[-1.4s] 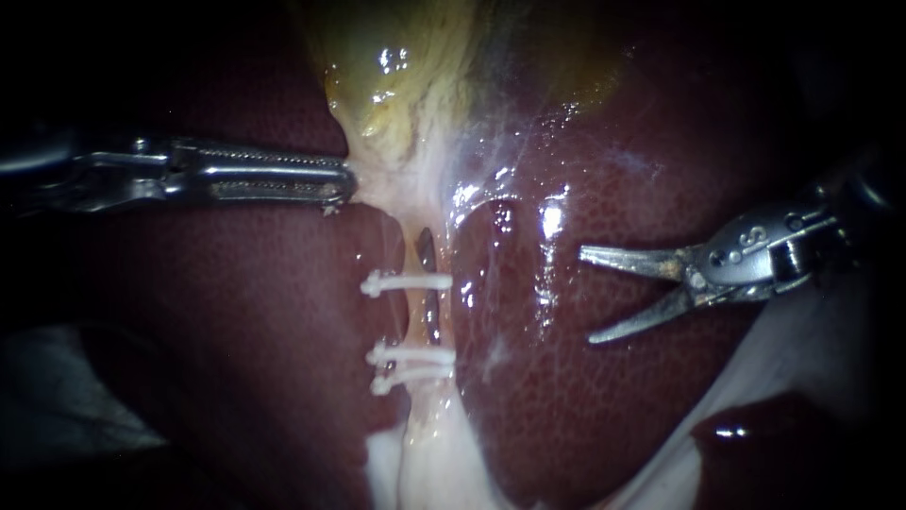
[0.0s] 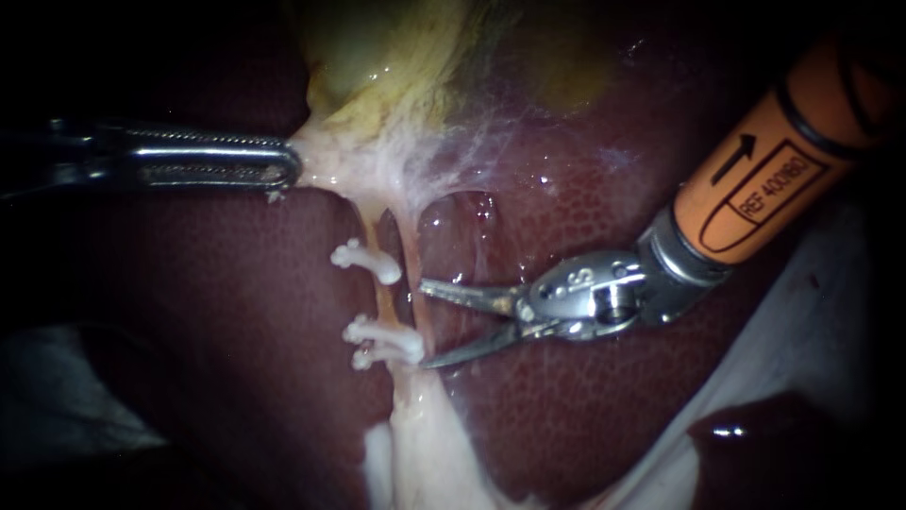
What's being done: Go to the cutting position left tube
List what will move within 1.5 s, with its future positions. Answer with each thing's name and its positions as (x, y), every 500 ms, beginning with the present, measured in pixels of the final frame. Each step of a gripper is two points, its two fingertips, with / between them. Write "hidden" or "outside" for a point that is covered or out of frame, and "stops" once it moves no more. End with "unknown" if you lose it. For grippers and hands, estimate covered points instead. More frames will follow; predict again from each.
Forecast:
right gripper: (422, 286)/(419, 366) (396, 283)/(398, 356) (385, 290)/(375, 360) (319, 288)/(327, 356)

